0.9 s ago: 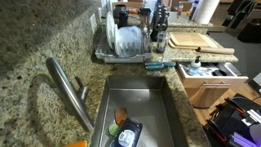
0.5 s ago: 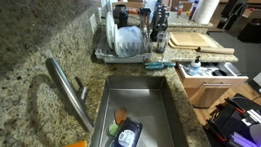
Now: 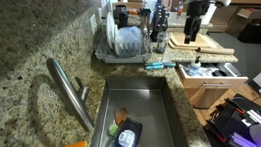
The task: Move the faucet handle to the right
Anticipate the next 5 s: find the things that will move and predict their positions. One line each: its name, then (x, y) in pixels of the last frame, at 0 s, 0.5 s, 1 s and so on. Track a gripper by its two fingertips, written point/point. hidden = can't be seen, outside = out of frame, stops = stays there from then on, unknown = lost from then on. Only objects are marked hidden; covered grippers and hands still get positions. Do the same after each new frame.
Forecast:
gripper: (192, 41)/(187, 43) (187, 43)/(182, 46) (164, 62)/(161, 69) (160, 64)/(158, 72) (144, 69)/(143, 81) (137, 70)/(135, 82) (118, 67)/(114, 79) (114, 69)/(111, 82) (102, 62)/(98, 76) (91, 61)/(86, 73) (88, 63)/(83, 75)

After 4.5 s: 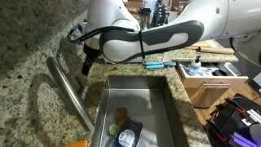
gripper: (90, 61)/(85, 73) (88, 64)/(83, 76) (88, 65)/(83, 77) (98, 75)/(95, 88) (91, 69)/(87, 83) (88, 68)/(84, 81) (84, 65)/(79, 79) (86, 72)/(80, 84) (85, 72)/(79, 85) (85, 72)/(79, 85) (89, 70)/(82, 82)

